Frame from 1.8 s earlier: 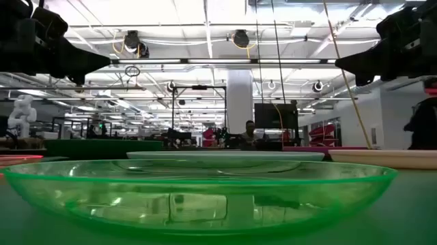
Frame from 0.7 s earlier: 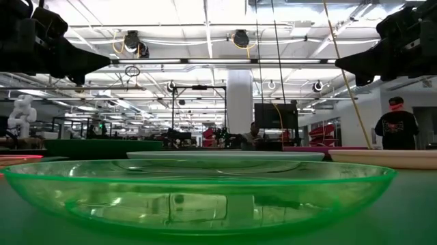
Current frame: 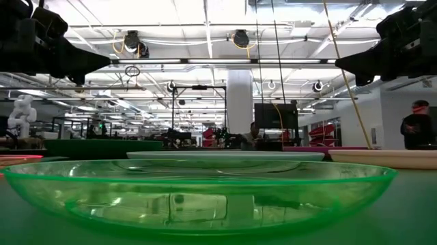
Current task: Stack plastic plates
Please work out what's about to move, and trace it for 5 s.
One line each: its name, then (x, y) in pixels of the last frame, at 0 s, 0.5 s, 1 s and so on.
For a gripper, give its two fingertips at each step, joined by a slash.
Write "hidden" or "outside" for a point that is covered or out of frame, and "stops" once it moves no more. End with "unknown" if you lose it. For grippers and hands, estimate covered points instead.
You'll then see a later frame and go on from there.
robot's left gripper: (110, 61)/(110, 61) (110, 61)/(110, 61) (110, 61)/(110, 61) (110, 61)/(110, 61) (110, 61)/(110, 61) (110, 61)/(110, 61) (110, 61)/(110, 60) (108, 38)/(107, 37) outside (147, 22)/(147, 21) (157, 52)/(157, 52)

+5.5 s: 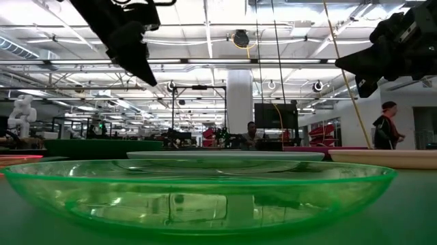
dark green plate: (104, 148) (104, 148) (104, 148) (104, 148) (104, 148) (105, 147) (115, 138) (145, 110) (188, 83) (211, 88) (221, 111)
robot's left gripper: (158, 86)/(158, 86) (147, 95)/(147, 95) (134, 103)/(137, 103) (131, 128)/(133, 133) (132, 140)/(134, 150) (132, 153)/(133, 158) (133, 148)/(133, 148) (158, 104)/(158, 105) (181, 75)/(181, 75) (185, 109)/(184, 110) (198, 123)/(196, 125)
robot's right gripper: (340, 65)/(340, 65) (340, 66)/(340, 66) (340, 68)/(340, 68) (340, 70)/(340, 70) (340, 72)/(340, 72) (340, 73)/(340, 73) (339, 73)/(339, 73) (339, 73)/(339, 73) (339, 72)/(339, 72) (341, 69)/(341, 69) (344, 69)/(344, 69)

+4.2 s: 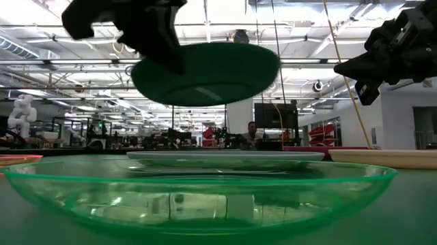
dark green plate: (206, 74) (215, 97) (225, 120) (229, 128) (233, 144) stops
robot's left gripper: (186, 75)/(185, 75) (193, 116)/(192, 117) (196, 134)/(194, 135) (203, 131)/(201, 133) (213, 126)/(206, 134) (208, 83)/(200, 87) (180, 97)/(174, 101) (161, 62)/(159, 59) (162, 59)/(161, 53) (160, 59)/(157, 54) (158, 61)/(156, 56)
robot's right gripper: (339, 70)/(339, 70) (343, 69)/(343, 69) (344, 69)/(344, 69) (344, 69)/(344, 69) (344, 69)/(344, 69) (349, 53)/(347, 55) (326, 72)/(325, 73) (305, 95)/(305, 95) (305, 128)/(308, 126) (310, 147)/(313, 144) (314, 150)/(315, 149)

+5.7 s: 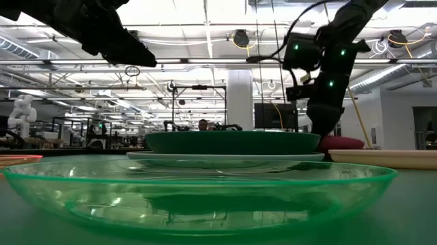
magenta plate: (324, 146) (302, 117) (283, 80) (257, 73) (242, 102) hidden hidden hidden hidden hidden hidden
robot's left gripper: (158, 63)/(155, 58) (158, 62)/(155, 57) (157, 63)/(155, 58) (158, 61)/(156, 56) (158, 62)/(156, 56) (158, 62)/(156, 56) (158, 62)/(156, 57) (156, 65)/(154, 60) (157, 63)/(155, 57) (159, 60)/(157, 54) (154, 56)/(151, 49)
robot's right gripper: (314, 139)/(314, 139) (298, 103)/(298, 103) (295, 67)/(295, 67) (285, 59)/(285, 59) (276, 97)/(275, 97) (283, 132)/(282, 131) (276, 133)/(267, 127) (280, 83)/(267, 80) (364, 65)/(348, 70) (430, 90)/(409, 93) (429, 132)/(412, 128)

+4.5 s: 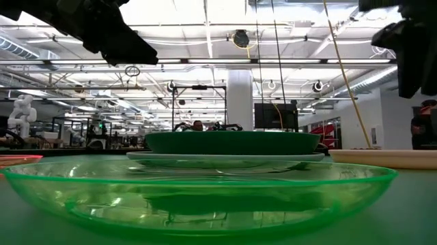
peach plate: (389, 159) (389, 159) (389, 159) (390, 158) (363, 120) (317, 64) (291, 58) (265, 53) (249, 56) (240, 64) (236, 101)
robot's left gripper: (159, 60)/(157, 54) (154, 56)/(151, 49) (152, 54)/(148, 47) (149, 56)/(144, 48) (148, 55)/(142, 47) (153, 53)/(149, 45) (161, 36)/(158, 28) (161, 36)/(158, 28) (161, 35)/(157, 27) (167, 22)/(162, 18) (169, 22)/(165, 15)
robot's right gripper: (430, 90)/(409, 93) (429, 132)/(412, 128) (430, 154)/(418, 148) (427, 155)/(426, 154) (392, 117)/(391, 116) (339, 60)/(339, 60) (321, 49)/(321, 49) (296, 50)/(296, 50) (285, 62)/(285, 62) (285, 62)/(284, 62) (273, 99)/(273, 99)

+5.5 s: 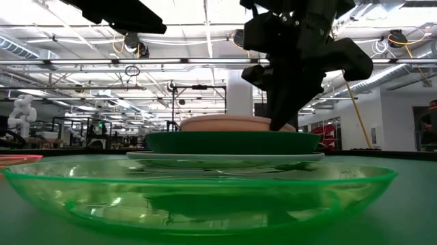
translucent orange plate: (15, 163) (15, 163) (15, 163) (15, 163) (15, 163) (15, 163) (23, 163) (36, 152) (76, 24) (141, 38) (180, 46)
robot's left gripper: (167, 29)/(162, 23) (165, 38)/(162, 32) (78, 55)/(54, 42) outside outside outside outside outside outside (104, 7)/(104, 7) (164, 48)/(164, 48)
robot's right gripper: (274, 127)/(273, 127) (273, 104)/(261, 104) (325, 35)/(306, 43) outside outside outside outside outside outside outside outside

